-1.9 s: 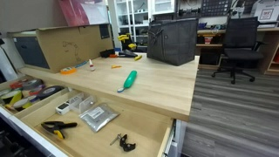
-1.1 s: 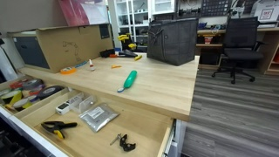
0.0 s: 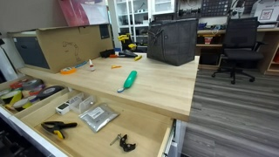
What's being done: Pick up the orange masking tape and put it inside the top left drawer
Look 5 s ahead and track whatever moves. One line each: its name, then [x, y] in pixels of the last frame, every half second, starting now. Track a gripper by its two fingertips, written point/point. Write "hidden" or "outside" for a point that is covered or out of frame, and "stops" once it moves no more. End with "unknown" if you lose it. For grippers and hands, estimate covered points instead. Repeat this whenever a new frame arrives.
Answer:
gripper: [2, 44]/outside [2, 44]/outside [5, 44]/outside [36, 39]/[27, 36] [67, 41]/[58, 38] [70, 46]/[61, 43] [71, 50]/[61, 47] [72, 51]/[61, 49] [71, 58]/[60, 57] [76, 63]/[65, 64] [77, 67]/[67, 67]

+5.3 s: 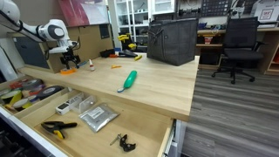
orange masking tape roll: [68, 70] [69, 71] [70, 71] [70, 71] [70, 71] [70, 71] [70, 71] [64, 61] [56, 52] [49, 51] [42, 64]
gripper: [78, 68]/[69, 69] [77, 69]/[73, 70] [75, 69]/[74, 69] [80, 65]/[74, 66] [80, 66]/[71, 67] [80, 70]/[73, 70] [78, 72]/[76, 72] [75, 63]/[73, 63] [65, 51]/[63, 51] [60, 52]/[57, 53] [51, 50]/[48, 51]

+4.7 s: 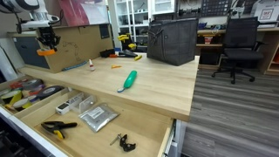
orange masking tape roll: [46, 51] [39, 74] [33, 97] [28, 102] stops
gripper: [56, 51]/[54, 52] [43, 54]/[41, 55] [46, 46]/[38, 46] [81, 26]/[70, 27] [97, 19]/[89, 20] [83, 25]/[81, 25] [71, 36]/[69, 36] [64, 37]/[55, 39] [49, 42]/[34, 44] [42, 45]/[26, 46] [44, 46]/[27, 47]

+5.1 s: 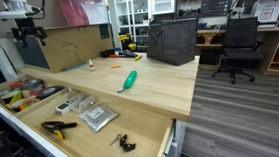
gripper: [44, 46]/[28, 47] [34, 56]/[18, 57] [17, 70]/[0, 71] [15, 91]/outside [28, 98]/[13, 97] [35, 96]/[21, 95] [34, 94]/[21, 92] [30, 93]/[18, 90] [27, 99]/[18, 94] [28, 102]/[21, 94] [27, 102]/[20, 93]

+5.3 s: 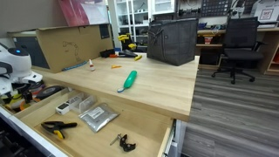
orange masking tape roll: [30, 104] [30, 104] [29, 104] [28, 105] [28, 102] [27, 100] [25, 102] [22, 102] [16, 102] [15, 99] [16, 95]
gripper: [28, 103]/[21, 94] [33, 102]/[26, 94] [35, 103]/[28, 96] [31, 104]/[29, 101] [29, 100]/[27, 99] [22, 98]/[20, 97] [22, 101]/[19, 101] [19, 104]/[15, 104] [15, 101]/[12, 100] [7, 98]/[4, 97] [11, 93]/[8, 92]

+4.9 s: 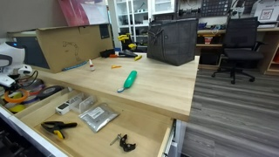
orange masking tape roll: [16, 96] [21, 99] [24, 102] [25, 104] [23, 106] hidden hidden hidden hidden hidden hidden
gripper: [11, 94]/[8, 93] [14, 98]/[11, 97] [21, 103]/[18, 103] [19, 104]/[15, 104] [21, 106]/[17, 106] [24, 105]/[14, 106] [15, 92]/outside [10, 70]/outside [34, 55]/[19, 56] [54, 45]/[43, 44] [57, 31]/[47, 30]

